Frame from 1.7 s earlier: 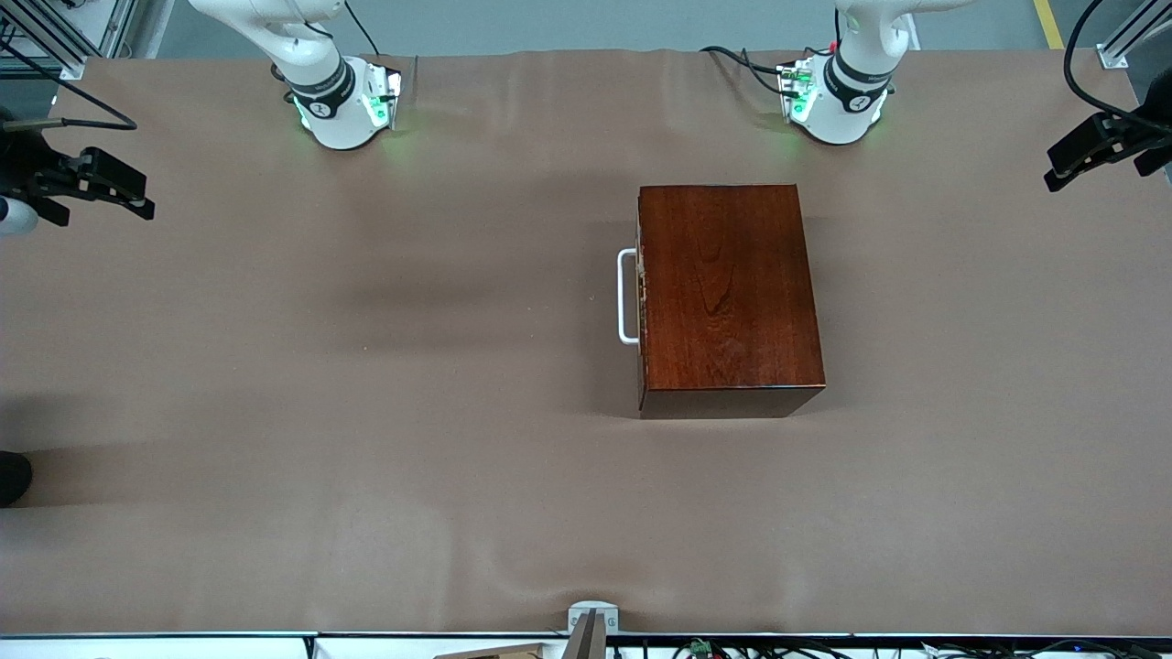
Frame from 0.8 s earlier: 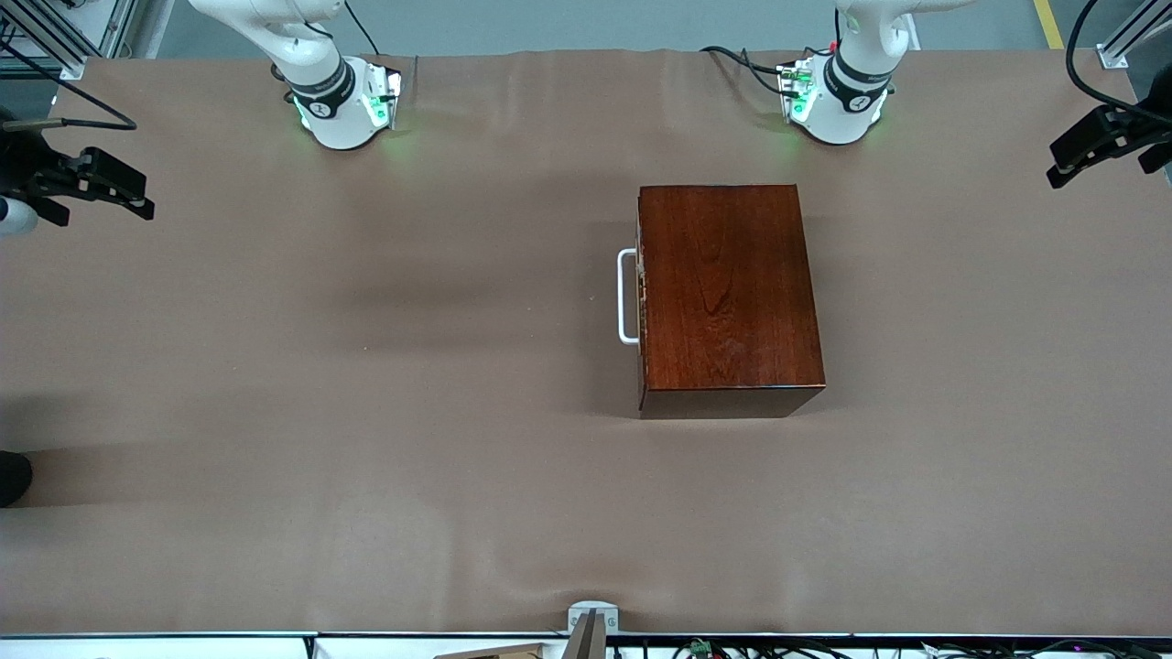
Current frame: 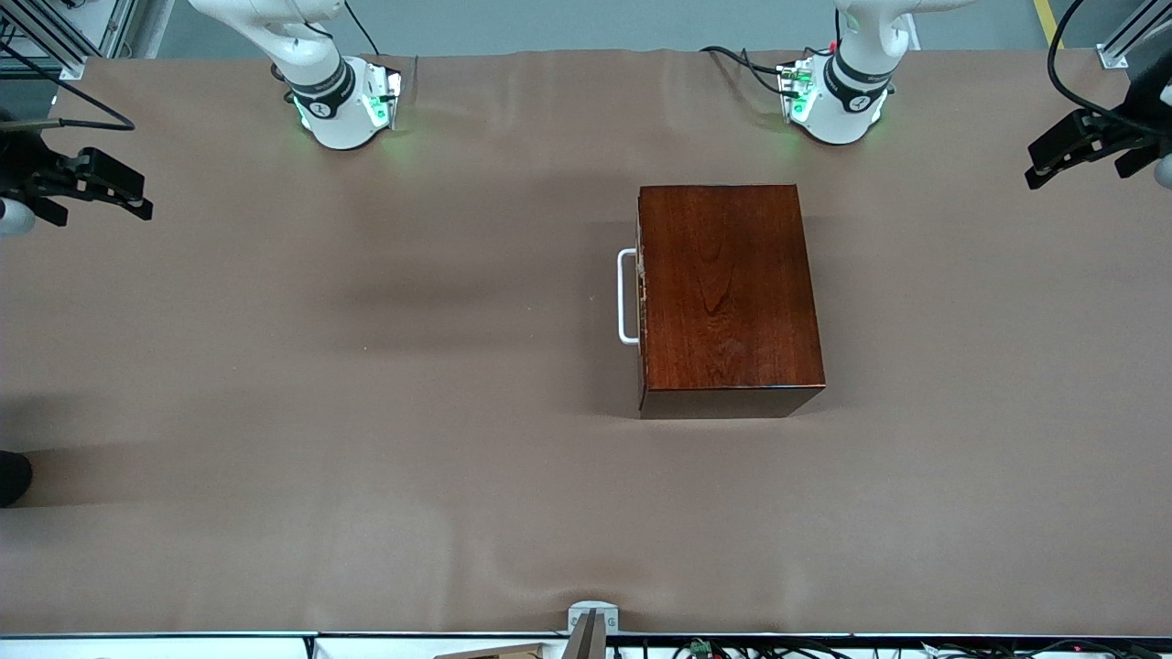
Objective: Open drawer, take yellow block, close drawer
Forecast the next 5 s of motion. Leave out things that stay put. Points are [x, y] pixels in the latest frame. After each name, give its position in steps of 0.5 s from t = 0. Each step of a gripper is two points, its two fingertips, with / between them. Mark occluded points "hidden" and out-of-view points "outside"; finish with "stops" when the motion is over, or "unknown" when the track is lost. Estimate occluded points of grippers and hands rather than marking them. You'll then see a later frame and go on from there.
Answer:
wooden drawer with white handle: [707, 300] [707, 300] [707, 300] [707, 300] [707, 300] [707, 300] [707, 300] [707, 300] [702, 300] [682, 301] [657, 302]
robot's left gripper: [1031, 183]/[1115, 172] [938, 214]/[1019, 215] [724, 254]/[795, 254] [583, 271]/[642, 265] [557, 280]/[612, 274] [565, 289]/[612, 284] [580, 288]/[626, 284] [581, 296]/[627, 288] [573, 306]/[619, 293] [556, 310]/[603, 294] [527, 312]/[575, 295]

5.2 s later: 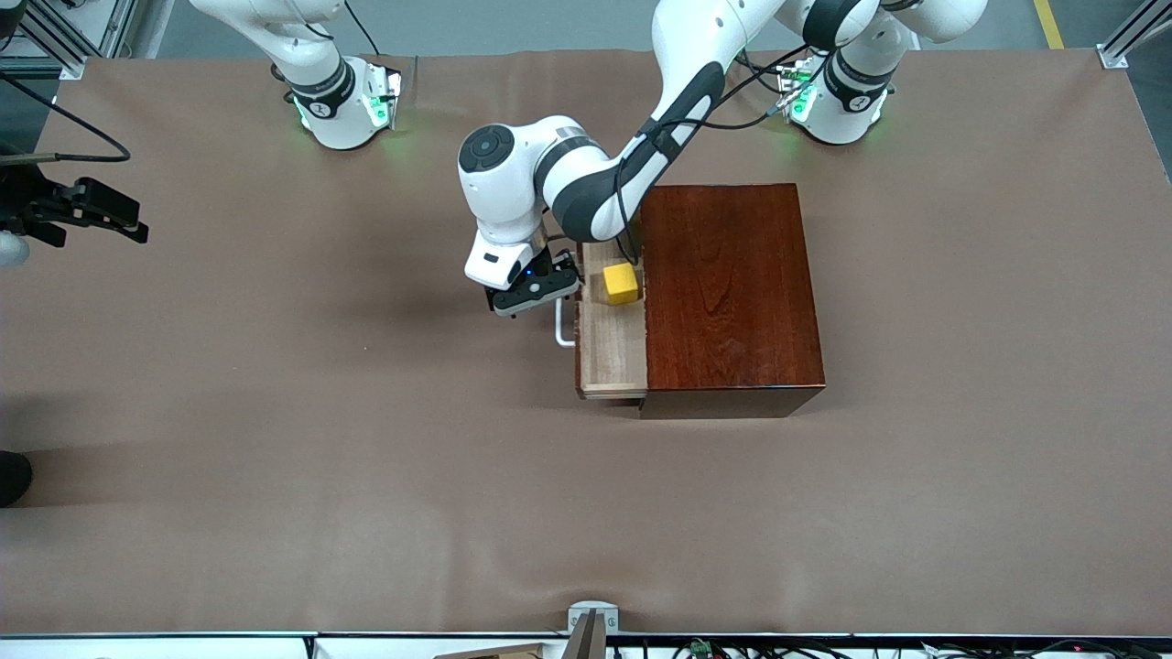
wooden drawer with white handle: [646, 302] [626, 302] [608, 302] stops
yellow block: [621, 282] [600, 283] [582, 284] stops
robot's left gripper: [512, 313]/[560, 296] [483, 313]/[532, 297] [475, 312]/[524, 297] [480, 320]/[529, 304] [473, 302]/[525, 286] [582, 271]/[643, 240] [720, 277]/[787, 241] [953, 269]/[1036, 239] [1076, 245]/[1169, 230] [1096, 211]/outside [1096, 201]/outside
robot's right gripper: [68, 240]/[144, 236] [68, 242]/[144, 238] [69, 245]/[144, 242] [76, 257]/[149, 254] [76, 258]/[149, 256] [114, 254]/[180, 261] [172, 258]/[224, 278] [278, 246]/[320, 286] [370, 239]/[402, 290] [485, 239]/[506, 294] [542, 248]/[559, 301]

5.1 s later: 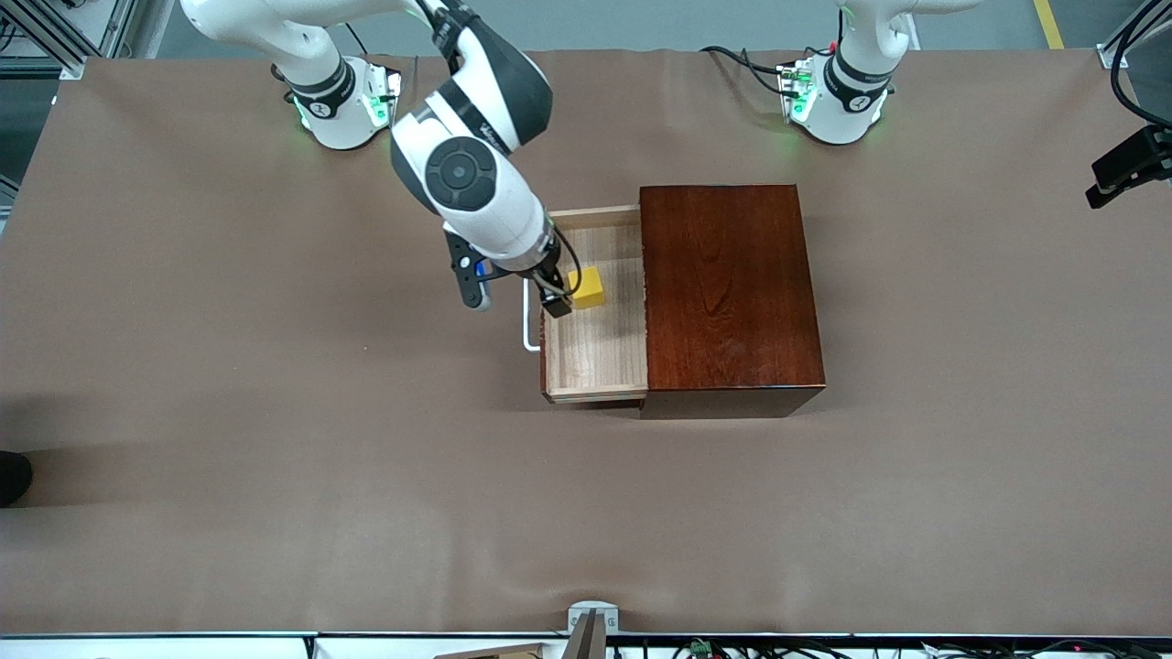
yellow block: [586, 286] [586, 286] [586, 286] [585, 288] [582, 291] [573, 295] [536, 314] [458, 340] [386, 352] [319, 357] [285, 358]
robot's left gripper: [1094, 202]/outside [1088, 206]/outside [1079, 212]/[1169, 203] [1075, 213]/[1164, 204] [1066, 212]/[1156, 205] [1071, 208]/[1161, 200] [1077, 206]/[1167, 196] [1078, 206]/[1167, 196] [1005, 205]/[1091, 199] [707, 207]/[777, 194] [529, 267]/[584, 243]
robot's right gripper: [547, 249]/[564, 301] [567, 257]/[584, 306] [571, 271]/[587, 318] [584, 263]/[598, 310] [598, 270]/[606, 298] [591, 275]/[599, 304] [562, 289]/[568, 320] [469, 310]/[484, 341] [393, 318]/[416, 342] [304, 326]/[332, 341] [270, 338]/[297, 346]

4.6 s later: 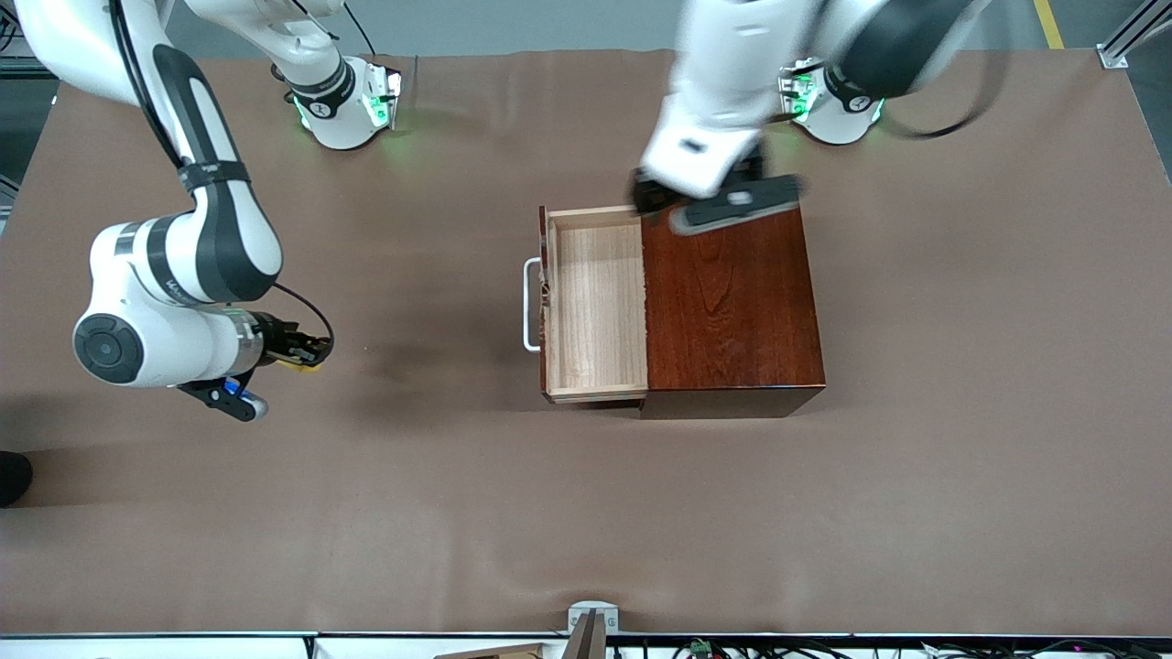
wooden drawer with white handle: [613, 304] [613, 304] [613, 304] [614, 304] [630, 302] [671, 302] [698, 300] stops
yellow block: [300, 359] [279, 358] [268, 354] stops
robot's left gripper: [641, 224]/[707, 206] [503, 280]/[555, 256] [462, 305]/[502, 278] [473, 321]/[507, 291] [500, 327]/[529, 290] [556, 333]/[577, 289] [585, 333]/[604, 287] [598, 331]/[615, 284] [671, 313]/[705, 259] [863, 289]/[926, 247] [1023, 205]/[1106, 185]
robot's right gripper: [295, 329]/[323, 342] [263, 340]/[290, 346] [239, 335]/[266, 339] [254, 333]/[280, 336] [245, 330]/[286, 334] [221, 328]/[271, 332] [175, 308]/[236, 308] [119, 280]/[191, 278] [99, 242]/[178, 238] [108, 225]/[187, 220] [92, 227]/[172, 222]

